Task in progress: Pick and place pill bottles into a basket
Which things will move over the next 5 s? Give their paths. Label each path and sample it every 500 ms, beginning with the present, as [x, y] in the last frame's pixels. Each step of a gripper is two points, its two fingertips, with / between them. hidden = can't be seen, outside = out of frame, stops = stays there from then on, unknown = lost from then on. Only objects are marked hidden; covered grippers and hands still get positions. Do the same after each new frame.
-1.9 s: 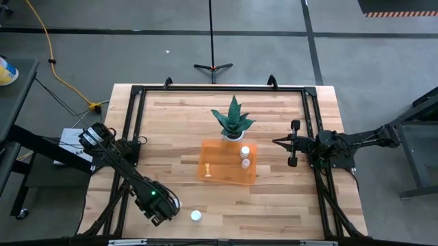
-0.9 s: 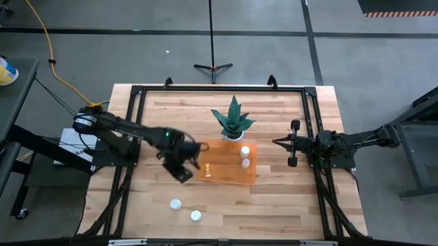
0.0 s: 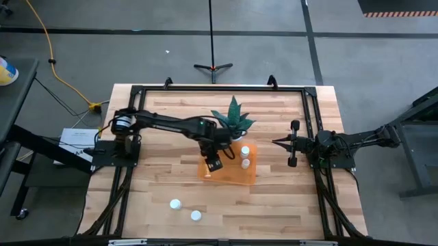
robot's left gripper: [212, 158]/[215, 164] [214, 156]/[216, 162] [211, 155]/[214, 164] [196, 172]/[199, 183] [176, 196]/[182, 208] [174, 200]/[180, 210] [165, 200]/[170, 211] [168, 199]/[171, 209] [184, 182]/[187, 193] [217, 146]/[219, 155] [212, 148]/[214, 157]

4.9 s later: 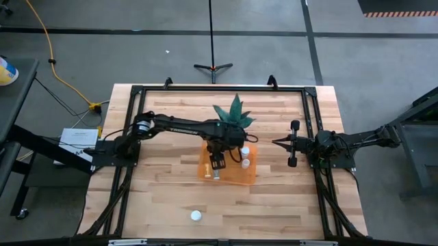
robot's left gripper: [214, 148]/[216, 157] [212, 147]/[214, 159] [206, 156]/[209, 168] [205, 195]/[205, 210] [197, 204]/[201, 224] [192, 204]/[196, 223] [196, 205]/[199, 219] [197, 206]/[199, 220] [211, 186]/[210, 196] [226, 159]/[226, 168] [231, 159]/[231, 171]

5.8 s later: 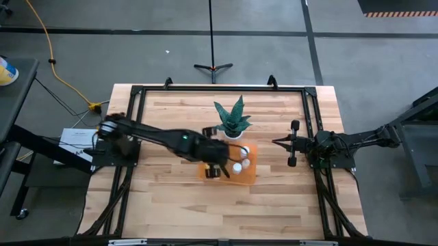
robot's left gripper: [222, 146]/[223, 154] [196, 147]/[196, 149] [170, 139]/[170, 141] [169, 136]/[169, 138] [171, 135]/[171, 138] [173, 135]/[173, 139] [173, 130]/[173, 134] stops

